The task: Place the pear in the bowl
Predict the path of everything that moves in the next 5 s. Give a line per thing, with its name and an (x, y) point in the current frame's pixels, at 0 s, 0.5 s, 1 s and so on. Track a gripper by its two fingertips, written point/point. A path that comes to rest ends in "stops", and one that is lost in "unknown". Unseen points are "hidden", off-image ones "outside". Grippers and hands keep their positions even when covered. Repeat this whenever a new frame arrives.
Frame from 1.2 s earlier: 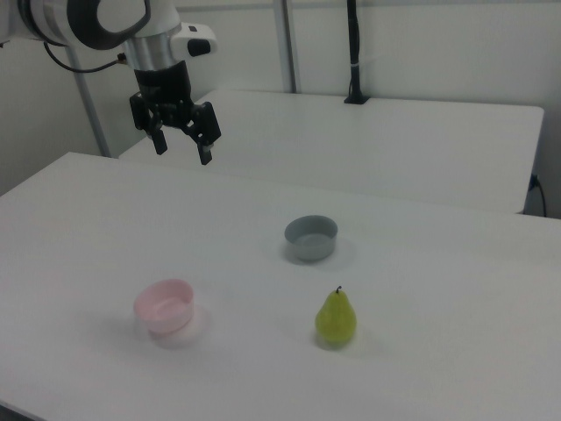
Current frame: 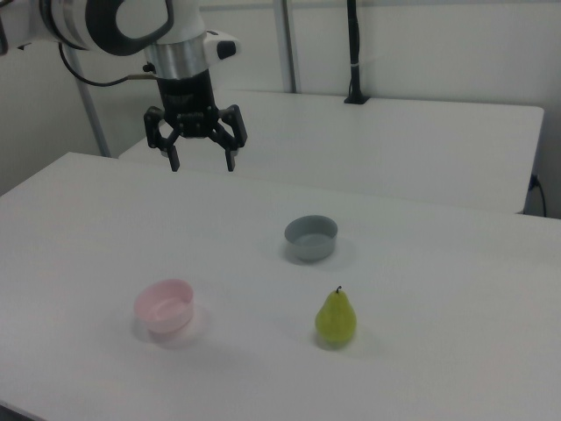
green pear: (336, 319) (336, 319) (336, 319) (336, 319) (337, 319) (319, 283) (275, 230) (214, 187) (168, 209) (152, 234) (158, 262)
gripper: (230, 169)/(179, 169) (295, 185)/(243, 189) (342, 248)/(291, 246) (355, 297)/(308, 290) (352, 319)/(322, 315) (342, 296)/(313, 292) (292, 223)/(264, 218) (223, 175)/(196, 170) (168, 194)/(141, 189) (163, 246)/(137, 241) (171, 270)/(147, 266)

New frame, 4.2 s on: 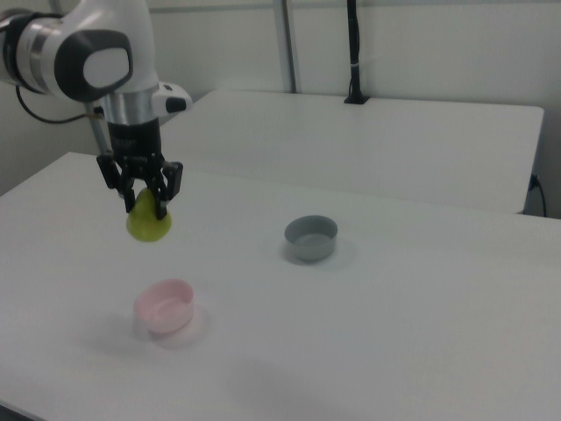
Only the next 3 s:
green pear: (148, 218) (154, 246) (160, 274) (163, 292) (164, 300) stops
gripper: (161, 216)/(134, 211) (166, 258)/(140, 254) (173, 281)/(149, 277) (175, 290)/(150, 286) (186, 265)/(145, 258) (196, 192)/(154, 182) (229, 169)/(185, 163)

